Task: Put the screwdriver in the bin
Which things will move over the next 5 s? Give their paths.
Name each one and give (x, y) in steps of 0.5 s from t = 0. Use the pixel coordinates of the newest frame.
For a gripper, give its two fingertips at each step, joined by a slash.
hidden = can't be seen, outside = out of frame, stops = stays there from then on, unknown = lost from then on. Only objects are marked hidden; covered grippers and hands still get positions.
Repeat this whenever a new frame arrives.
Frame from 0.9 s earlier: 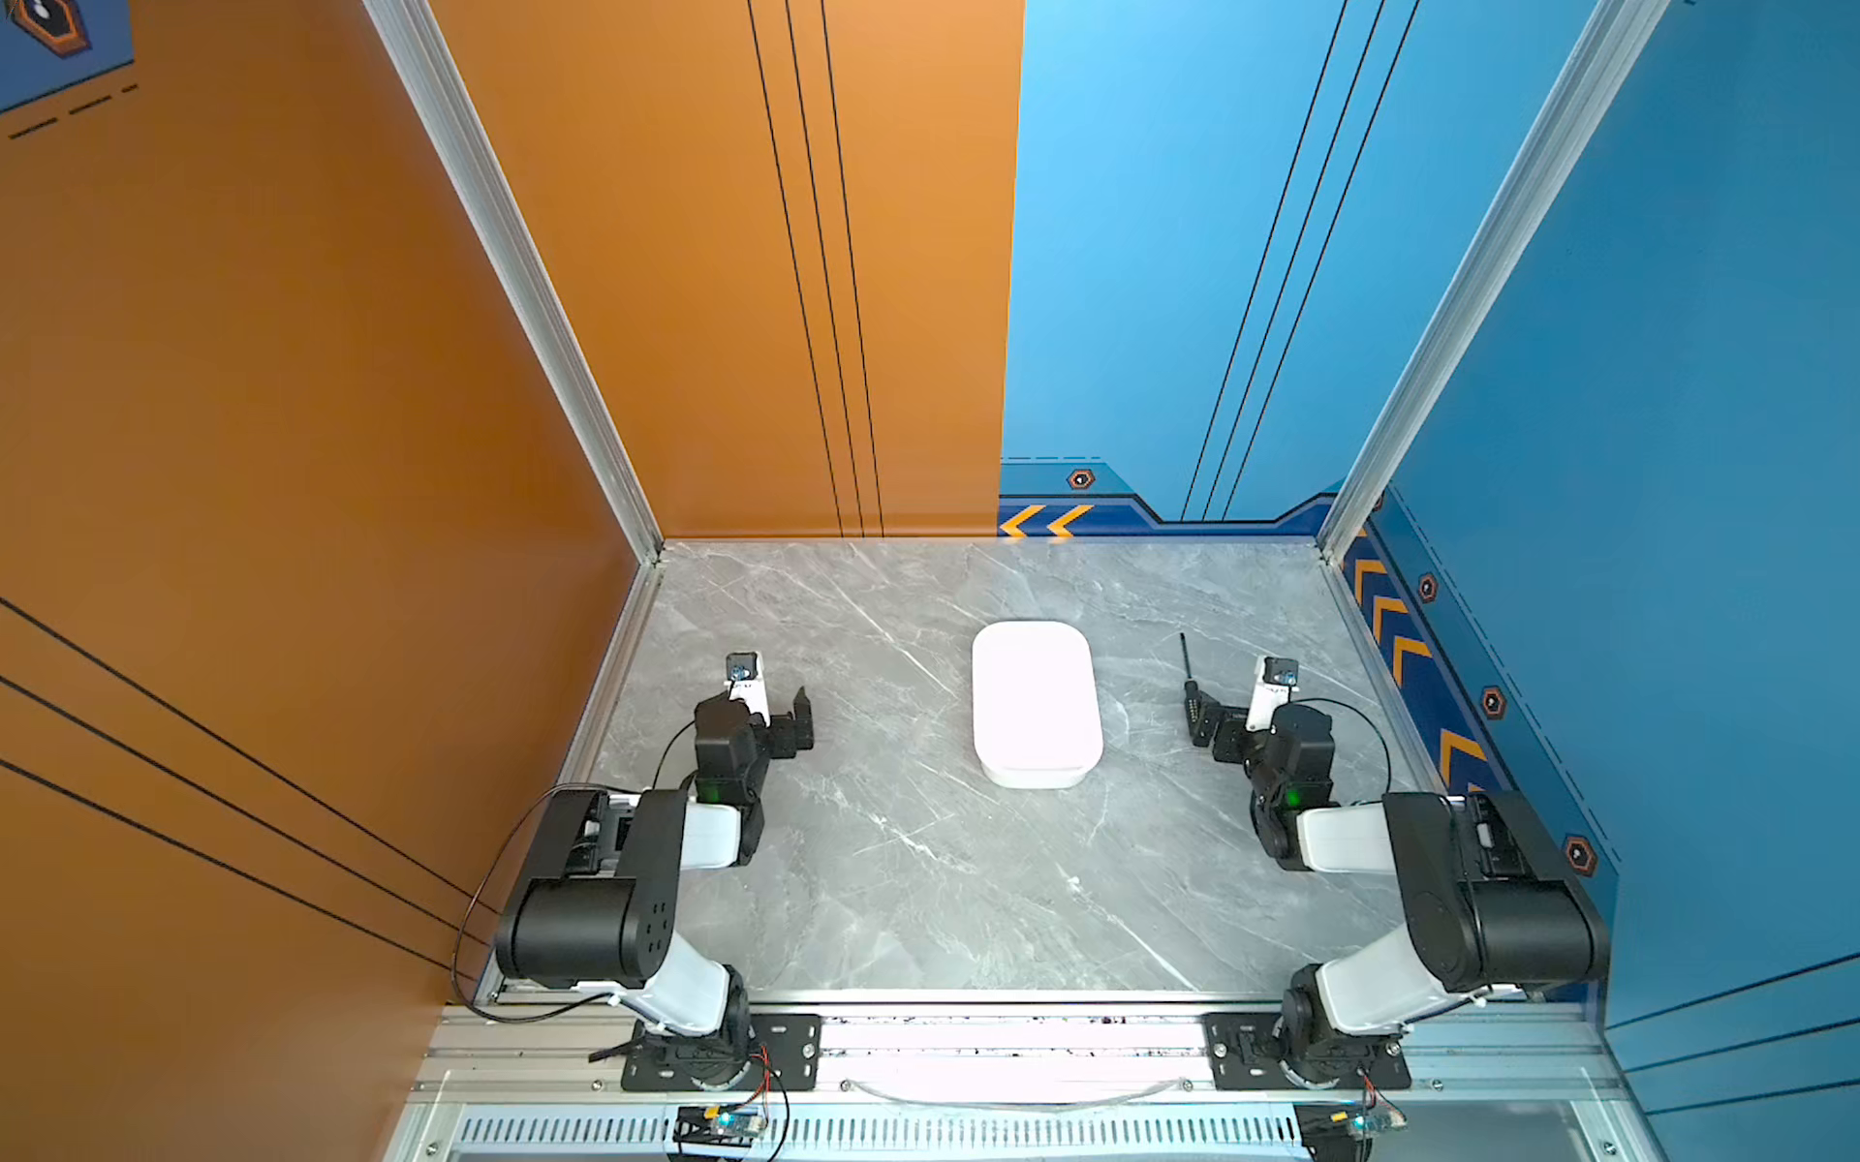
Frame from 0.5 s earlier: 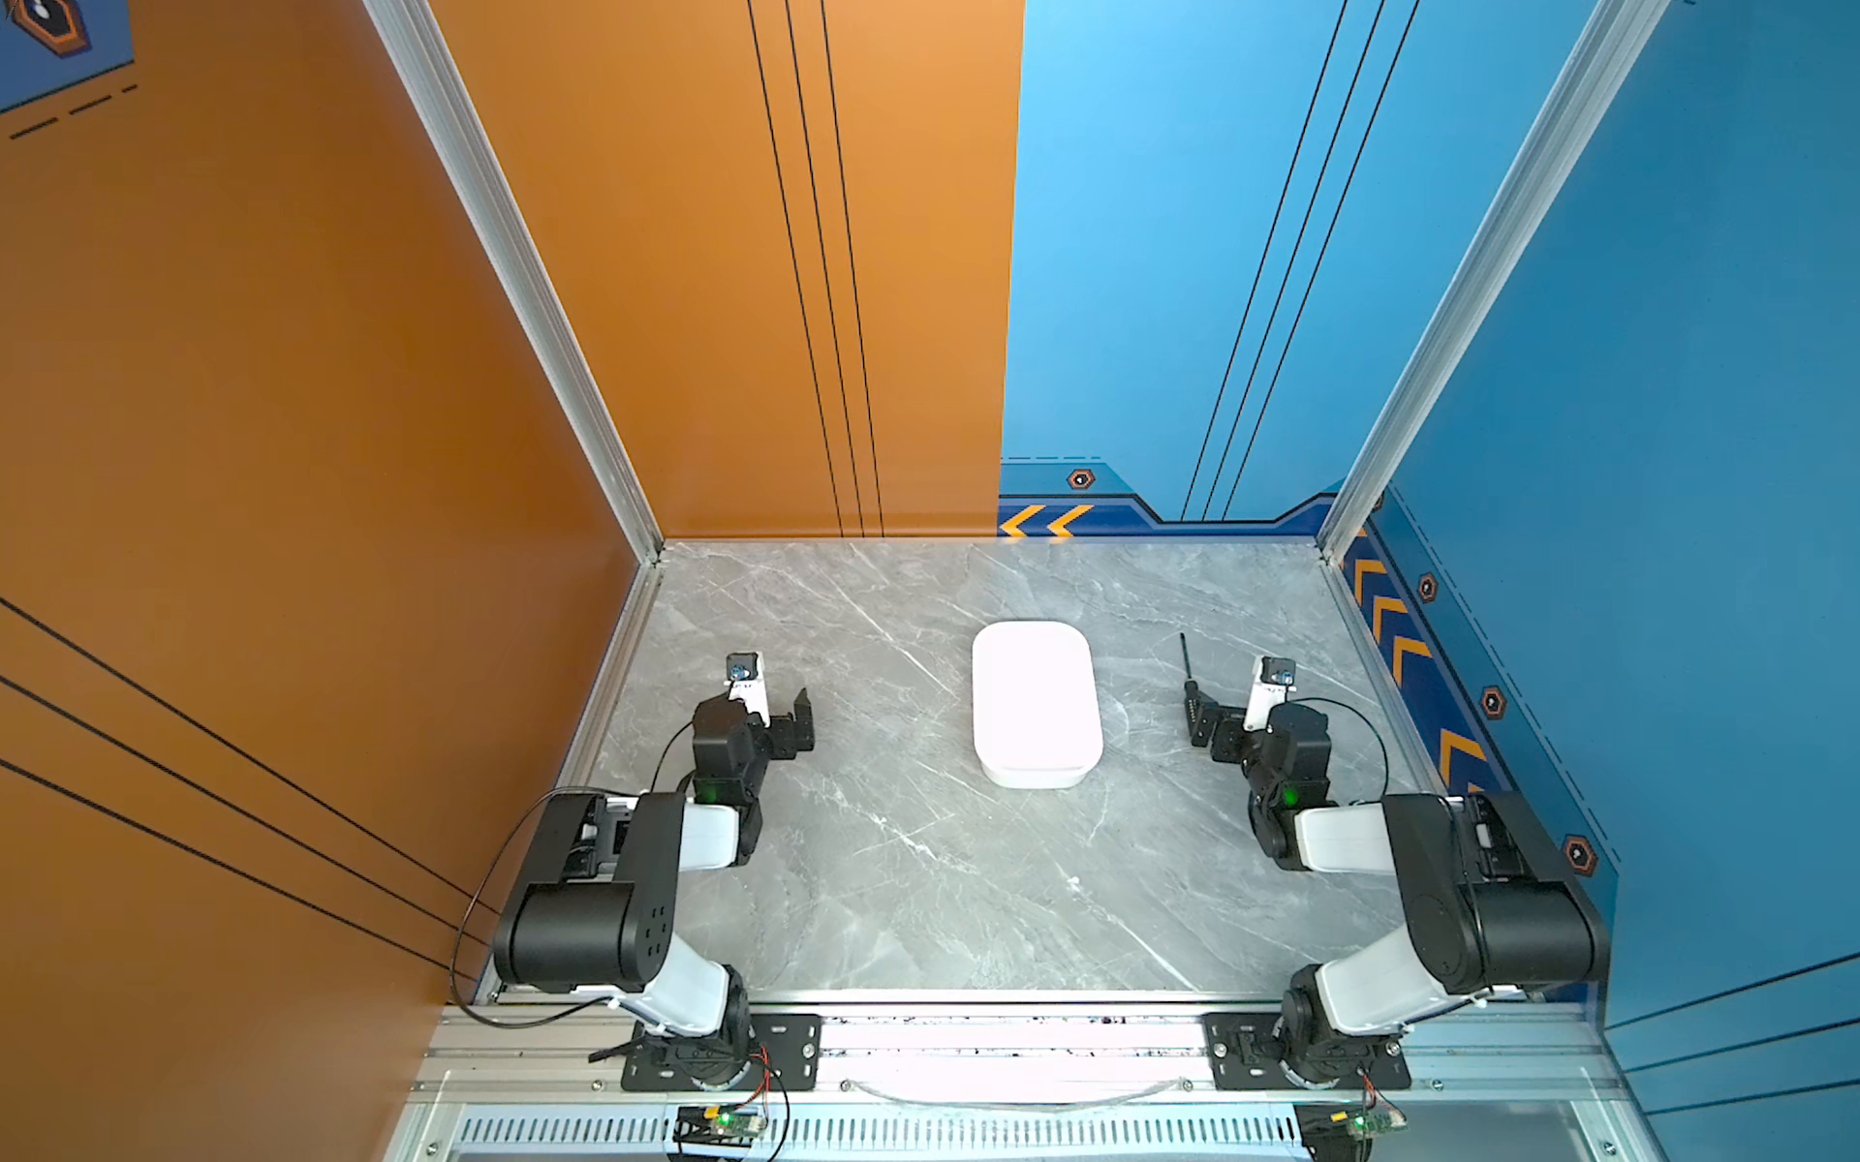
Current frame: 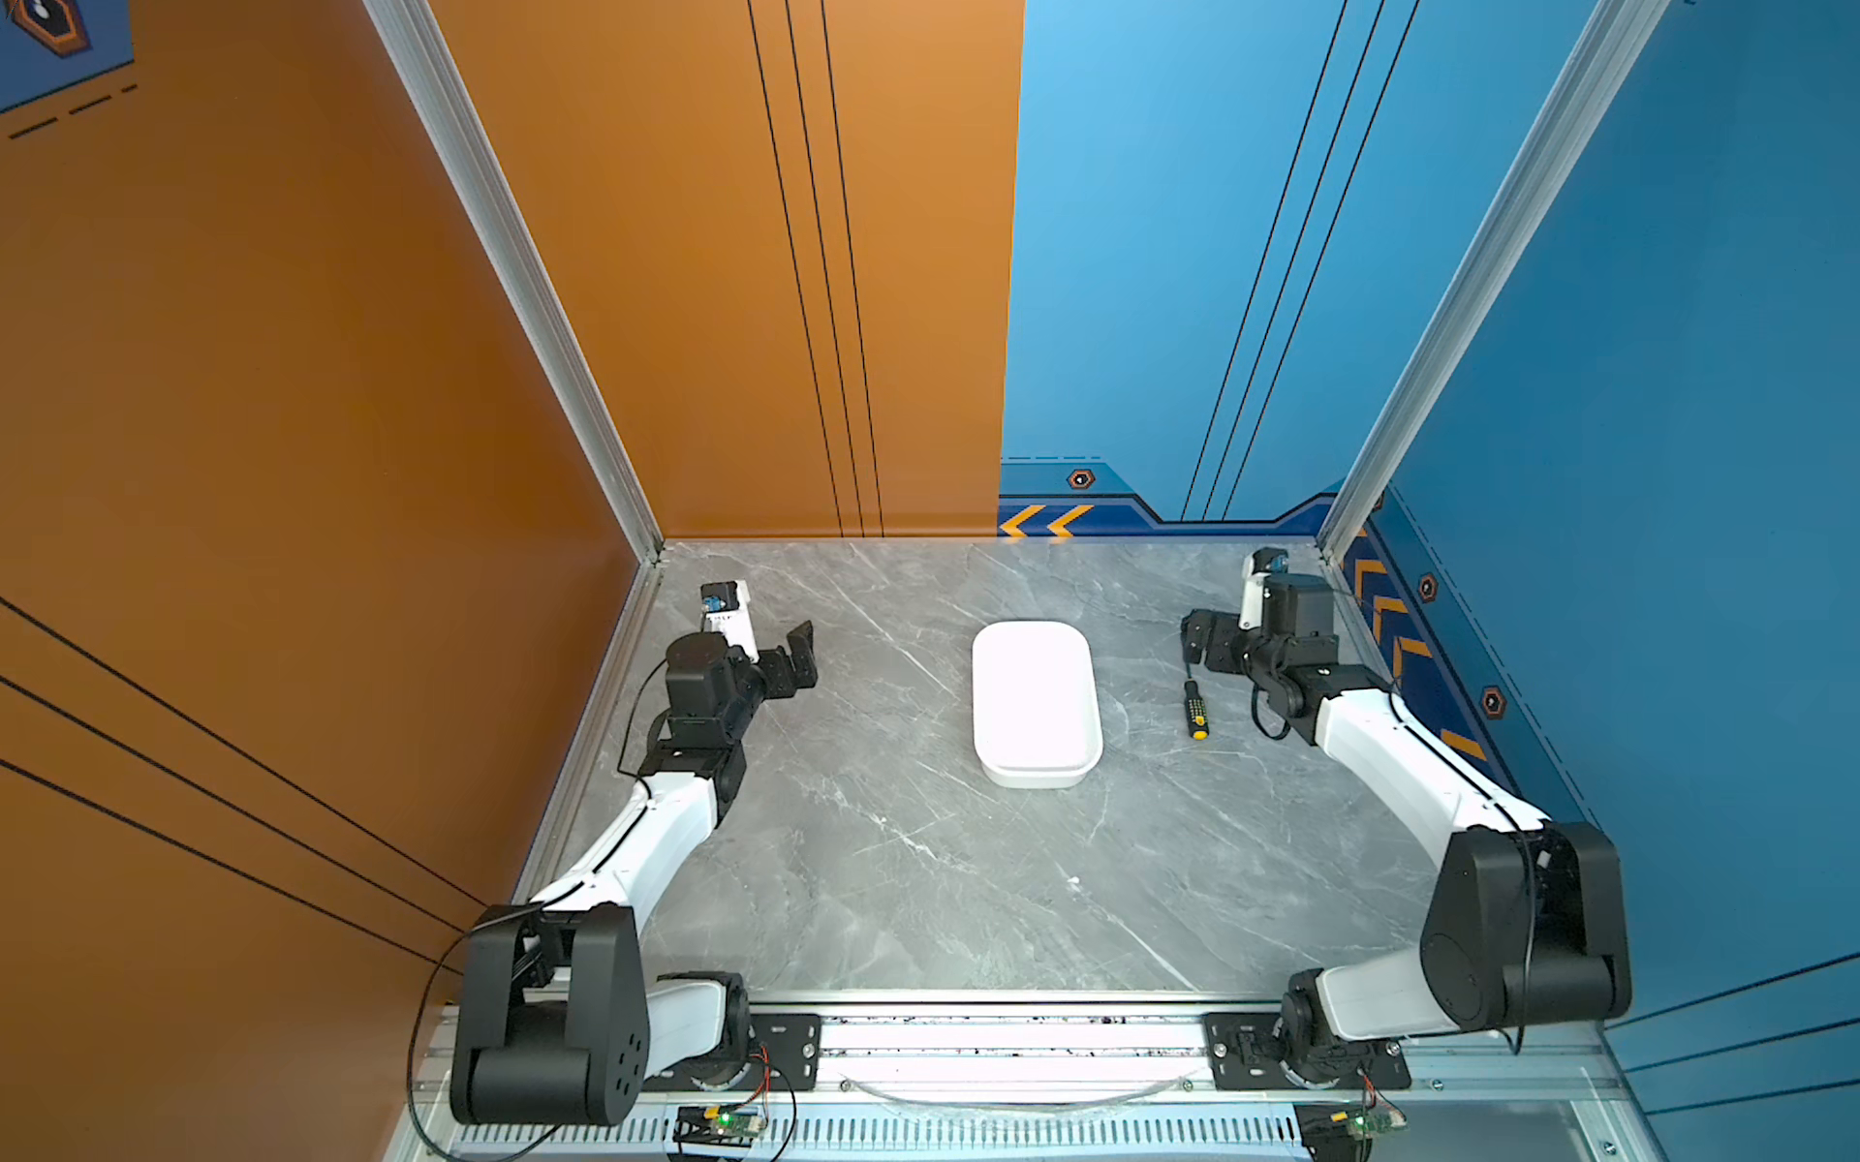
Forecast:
black and yellow screwdriver: (1192, 691) (1192, 691) (1192, 691) (1189, 691) (1186, 688) (1106, 683) (1048, 695) (1034, 701) (1032, 712) stops
left gripper: (811, 642)/(808, 622) (878, 677)/(883, 657) (907, 686)/(915, 665) (924, 688)/(933, 674) (933, 691)/(942, 677) (938, 695)/(943, 682) (942, 697)/(946, 686) (942, 697)/(945, 686) (939, 697)/(942, 686) (939, 697)/(942, 686) (900, 685)/(902, 670)
right gripper: (1183, 636)/(1186, 616) (1168, 723)/(1171, 694) (1171, 720)/(1177, 697) (1183, 718)/(1189, 706) (1180, 715)/(1189, 703) (1104, 715)/(1114, 703) (1046, 728)/(1058, 718) (1029, 733)/(1043, 726) (1021, 744)/(1038, 736) (1018, 747)/(1039, 738) (1062, 710)/(1077, 696)

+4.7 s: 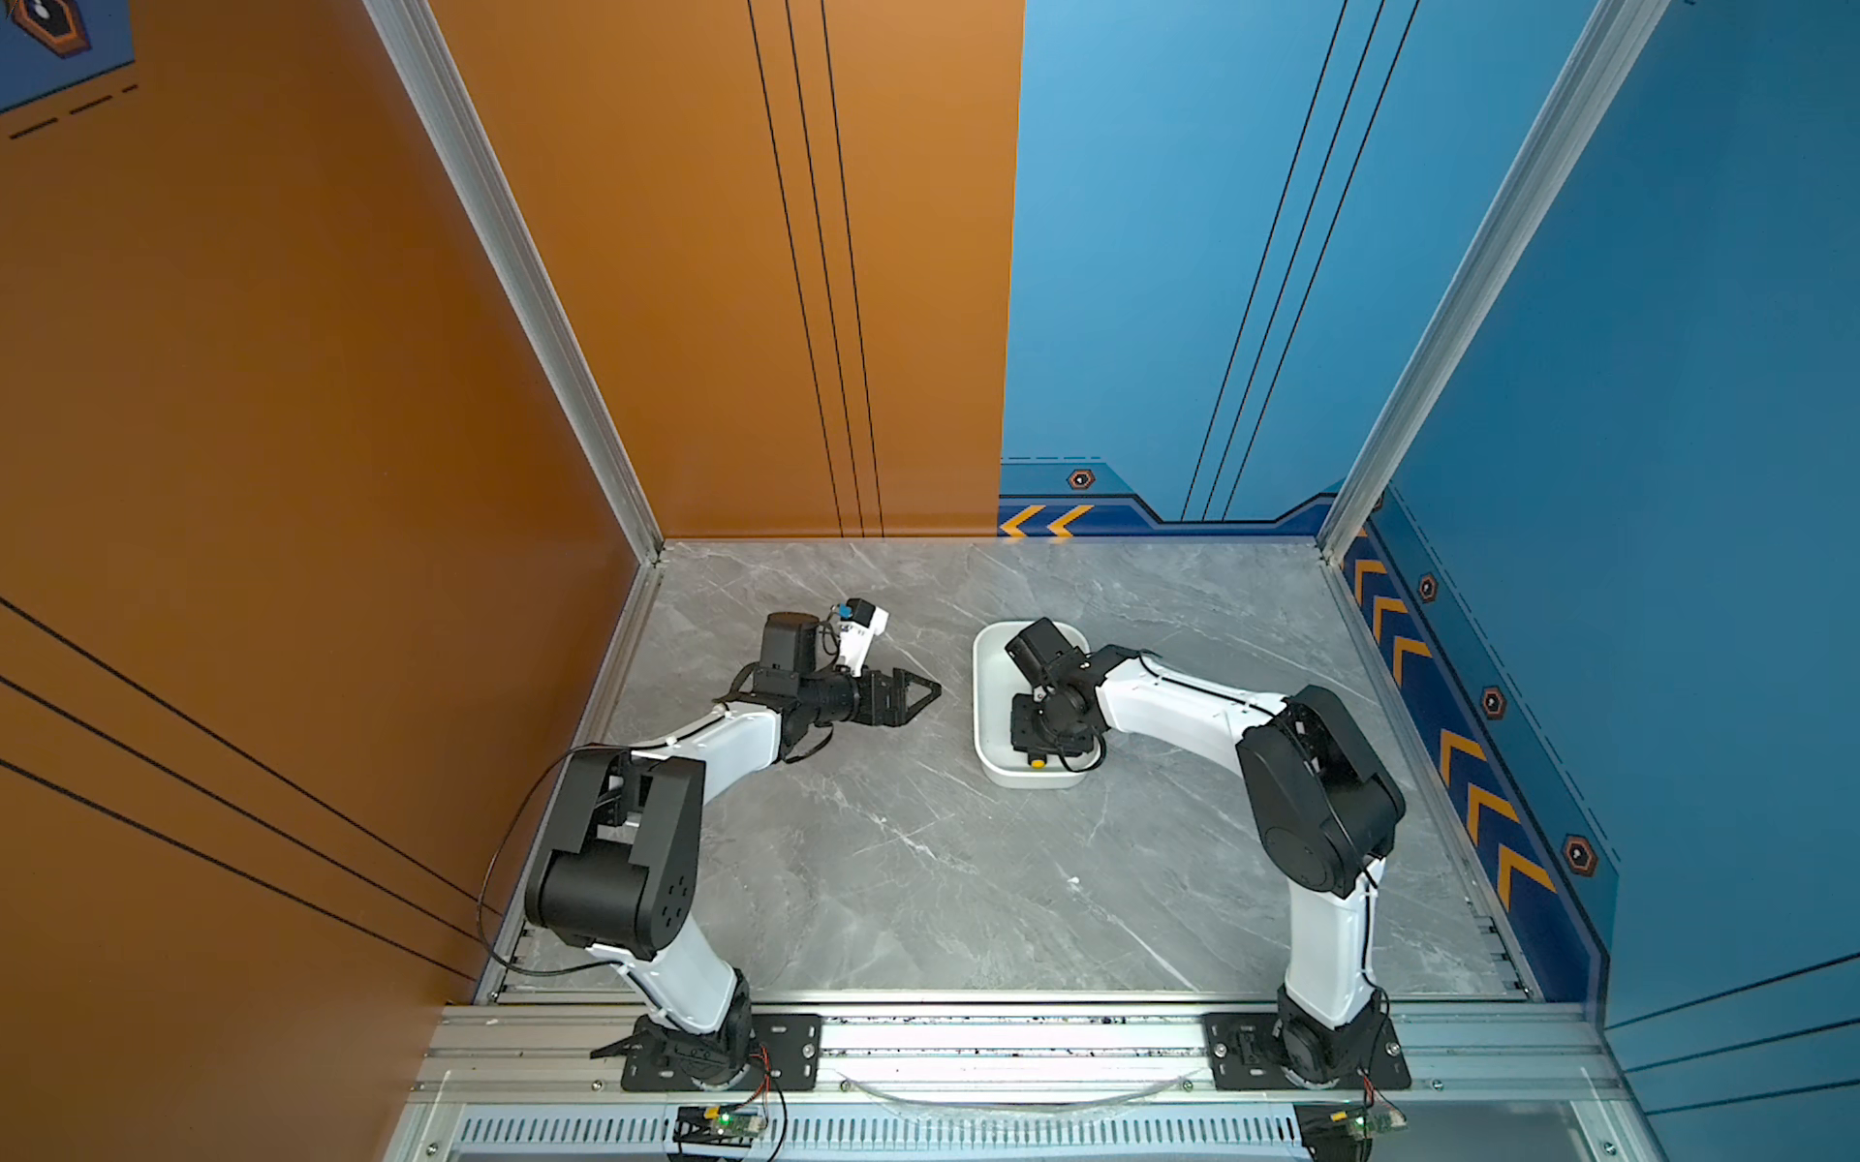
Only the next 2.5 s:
left gripper: (939, 697)/(942, 686) (865, 675)/(867, 656) (810, 670)/(809, 647) (795, 699)/(791, 679) (802, 717)/(797, 697) (814, 715)/(811, 694)
right gripper: (1017, 747)/(1040, 738) (1101, 679)/(1108, 659) (1179, 657)/(1178, 631) (1225, 716)/(1228, 691) (1198, 720)/(1201, 697) (1200, 709)/(1203, 686)

